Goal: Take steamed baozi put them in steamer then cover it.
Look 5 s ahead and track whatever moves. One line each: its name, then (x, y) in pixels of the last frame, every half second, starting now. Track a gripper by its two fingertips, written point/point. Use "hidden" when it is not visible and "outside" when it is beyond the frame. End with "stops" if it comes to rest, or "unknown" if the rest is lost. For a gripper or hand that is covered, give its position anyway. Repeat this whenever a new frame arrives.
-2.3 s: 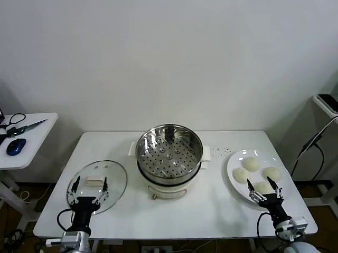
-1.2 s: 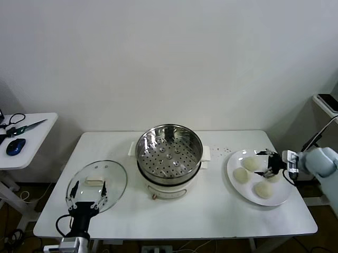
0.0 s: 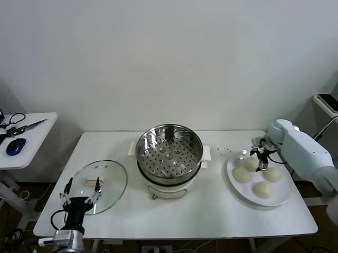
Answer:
white baozi: (251, 164) (251, 164) (250, 155) (218, 131) (186, 121) (171, 135) (170, 142) stops
robot's left gripper: (71, 178)/(97, 177) (71, 178)/(97, 178) (71, 180)/(97, 179) (74, 183)/(99, 182) (72, 186)/(98, 184) (70, 188)/(95, 186) (70, 189)/(96, 187) (70, 189)/(96, 187) (72, 186)/(98, 185) (71, 187)/(97, 186) (71, 190)/(97, 188)
robot's right gripper: (252, 158)/(258, 173) (253, 159)/(257, 171) (245, 143)/(251, 156) (210, 114)/(222, 125) (172, 122)/(188, 126) (162, 139)/(178, 138) (161, 143)/(179, 142) (164, 136)/(183, 136) (194, 120)/(210, 133) (232, 140)/(239, 158) (242, 163)/(248, 180)

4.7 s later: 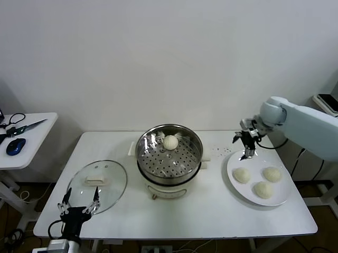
white baozi: (242, 175) (242, 175) (242, 175) (240, 167) (223, 158) (195, 151) (167, 144) (156, 154) stops
robot's left gripper: (71, 188)/(97, 187) (71, 191)/(97, 189) (72, 192)/(98, 190) (73, 192)/(99, 191) (78, 191)/(104, 190) (80, 192)/(105, 192) stops
robot's right gripper: (238, 151)/(245, 168) (242, 167)/(247, 184) (242, 170)/(246, 185) (242, 164)/(245, 177) (221, 127)/(224, 141) (183, 121)/(186, 135) (161, 138)/(165, 152) (156, 151)/(160, 164) (158, 146)/(163, 163) (182, 134)/(188, 152) (230, 150)/(236, 168)

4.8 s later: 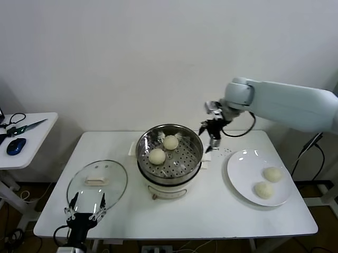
white baozi: (264, 190) (264, 190) (264, 190) (264, 190) (257, 180) (239, 156) (216, 135) (183, 148) (175, 164) (174, 168) (174, 168)
robot's left gripper: (78, 193)/(104, 193) (77, 194)/(103, 194) (77, 196)/(103, 196) (79, 198)/(104, 198) (79, 198)/(105, 198) (80, 197)/(106, 197) (81, 197)/(106, 198) (78, 200)/(104, 201) (78, 201)/(104, 202) (78, 200)/(103, 200) (77, 199)/(103, 199)
robot's right gripper: (210, 140)/(217, 158) (248, 166)/(256, 184) (260, 180)/(268, 199) (262, 183)/(270, 201) (262, 184)/(269, 199) (245, 157)/(256, 170) (203, 131)/(219, 138) (170, 150)/(187, 151) (167, 169)/(184, 168) (164, 168)/(185, 166) (181, 136)/(200, 145)

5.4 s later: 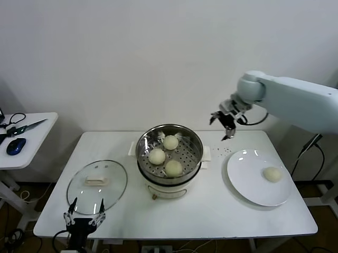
white baozi: (273, 174) (273, 174) (273, 174) (273, 174) (272, 172) (248, 153) (210, 125) (195, 132) (186, 148) (185, 153) (185, 153)
robot's left gripper: (77, 198)/(103, 198) (77, 200)/(103, 201) (80, 202)/(105, 203) (80, 203)/(105, 204) (80, 203)/(105, 204) (84, 201)/(109, 203) (90, 200)/(115, 202) (91, 198)/(117, 200) (90, 198)/(115, 199) (90, 197)/(115, 199) (88, 194)/(113, 196)
robot's right gripper: (219, 128)/(229, 145) (258, 152)/(264, 169) (272, 165)/(278, 182) (273, 169)/(279, 185) (273, 169)/(278, 183) (254, 141)/(257, 155) (209, 114)/(212, 128) (188, 133)/(192, 147) (186, 145)/(190, 158) (186, 143)/(191, 160) (184, 133)/(188, 150)

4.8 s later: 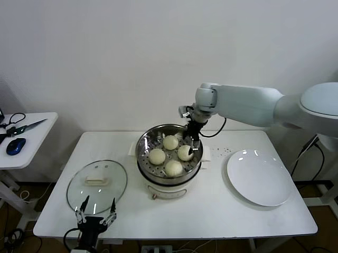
glass lid with white handle: (97, 187) (97, 187) (97, 187) (97, 187) (97, 187) (97, 187) (97, 187) (97, 187) (97, 186) (91, 184) (77, 177)
robot's left gripper: (89, 196)/(114, 198) (86, 193)/(111, 195) (82, 189)/(108, 191) (75, 184)/(101, 188) (88, 180)/(100, 193) (96, 173)/(99, 185) (93, 165)/(95, 178) (93, 162)/(95, 174) (95, 167)/(96, 172) (91, 165)/(92, 167) (76, 157)/(76, 158)
robot's right gripper: (185, 139)/(190, 156) (184, 121)/(184, 139) (197, 107)/(187, 123) (221, 116)/(205, 126) (248, 139)/(230, 145) (258, 159)/(239, 164) (258, 166)/(240, 172) (257, 170)/(239, 176) (255, 171)/(237, 178) (255, 170)/(237, 177) (256, 167)/(238, 174)

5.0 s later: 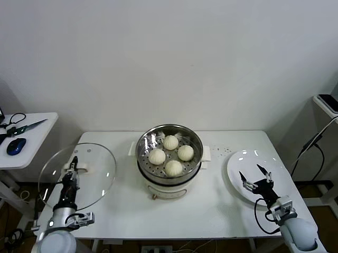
glass lid with white handle: (77, 177) (95, 159) (130, 150) (157, 147) (162, 149) (168, 150) stops
robot's left gripper: (76, 157)/(76, 158) (84, 136)/(85, 137) (132, 125)/(132, 127) (160, 123)/(160, 124) (167, 126)/(168, 127) (169, 129)/(169, 131) (168, 131)/(168, 132) (168, 131)/(168, 133) (164, 129)/(165, 137) (154, 129)/(159, 145) (123, 136)/(136, 151)

